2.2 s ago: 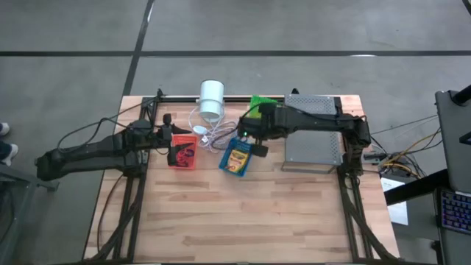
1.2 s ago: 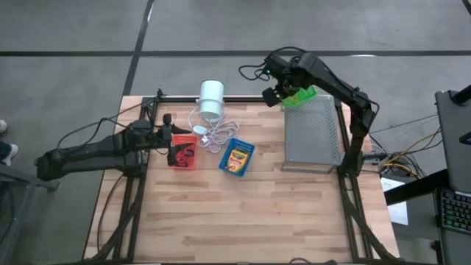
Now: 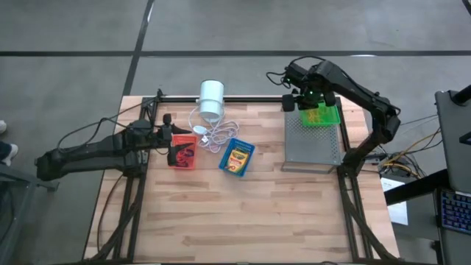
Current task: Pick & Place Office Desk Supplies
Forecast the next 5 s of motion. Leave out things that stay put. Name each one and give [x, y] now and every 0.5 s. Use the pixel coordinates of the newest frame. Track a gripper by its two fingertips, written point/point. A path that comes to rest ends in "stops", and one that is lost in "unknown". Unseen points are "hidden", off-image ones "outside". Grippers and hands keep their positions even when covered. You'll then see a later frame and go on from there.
robot's right gripper: [303, 109]/[304, 109] [298, 106]/[299, 106] [295, 103]/[296, 103] [296, 105]/[296, 105] [294, 105]/[296, 105] [294, 105]/[296, 104] [289, 94]/[291, 93] [271, 107]/[273, 105] [256, 128]/[257, 125] [244, 145]/[245, 143] [234, 168]/[234, 165]

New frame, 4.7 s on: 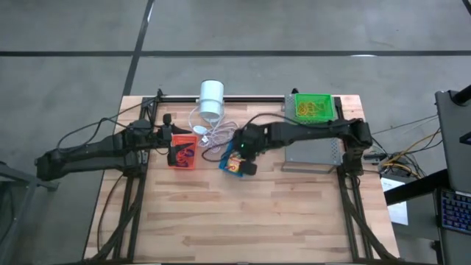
robot's right gripper: [241, 154]/[242, 151] [234, 175]/[234, 172] [230, 183]/[230, 177] [228, 179]/[230, 172] [229, 179]/[231, 173] [230, 180]/[232, 173] [230, 178]/[231, 172] [230, 171]/[231, 165] [233, 172]/[233, 165] [233, 172]/[234, 167] [233, 170]/[233, 170]

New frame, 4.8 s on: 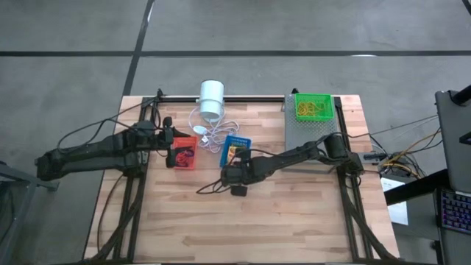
blue basket with crayon box: [235, 153] [238, 149] [240, 146] [251, 142] [265, 139] [279, 137] [301, 146] [315, 147] [319, 145] [319, 140] [318, 136]
robot's right gripper: [233, 170]/[234, 169] [231, 169]/[231, 169] [232, 162]/[232, 162] [248, 156]/[248, 156] [250, 150]/[250, 150] [257, 150]/[257, 150] [285, 151]/[285, 151] [301, 146]/[301, 146] [303, 145]/[303, 145] [302, 140]/[302, 140] [300, 136]/[300, 136]

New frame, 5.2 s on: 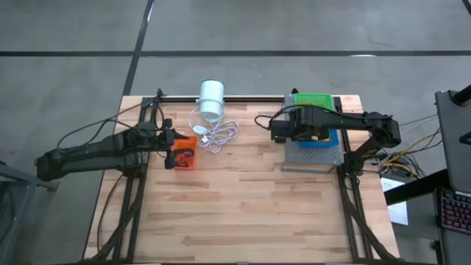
robot's right gripper: [299, 134]/[299, 134] [296, 129]/[296, 129] [293, 131]/[293, 131] [293, 131]/[293, 131] [290, 132]/[297, 131] [291, 130]/[298, 129] [266, 121]/[273, 116] [240, 123]/[243, 116] [268, 102]/[270, 92] [300, 103]/[303, 95] [297, 106]/[300, 98]

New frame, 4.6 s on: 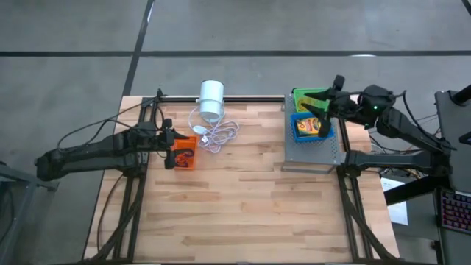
orange basket with purple items: [183, 152] [183, 152] [183, 152] [183, 152] [183, 152] [183, 152] [183, 152] [183, 152] [183, 154] [188, 157] [193, 160]
robot's left gripper: [190, 139]/[191, 149] [190, 139]/[191, 149] [190, 139]/[191, 149] [191, 137]/[192, 148] [186, 128]/[191, 135] [185, 132]/[189, 140] [186, 130]/[188, 139] [186, 135]/[188, 143] [186, 139]/[188, 145] [189, 142]/[189, 142] [189, 148]/[189, 148]

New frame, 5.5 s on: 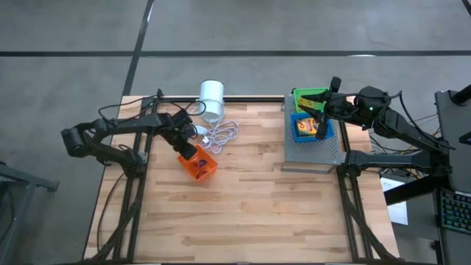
orange basket with purple items: [198, 163] [204, 155] [211, 144] [219, 141] [230, 142] [252, 145] [258, 147] [257, 152] [252, 155] [252, 154] [251, 149]
robot's left gripper: [192, 156]/[192, 156] [195, 150]/[195, 150] [199, 138]/[199, 138] [207, 137]/[207, 137] [216, 138]/[216, 138] [236, 140]/[236, 140] [244, 144]/[244, 144] [244, 144]/[244, 144] [240, 144]/[240, 144] [240, 143]/[241, 144] [235, 137]/[235, 137]

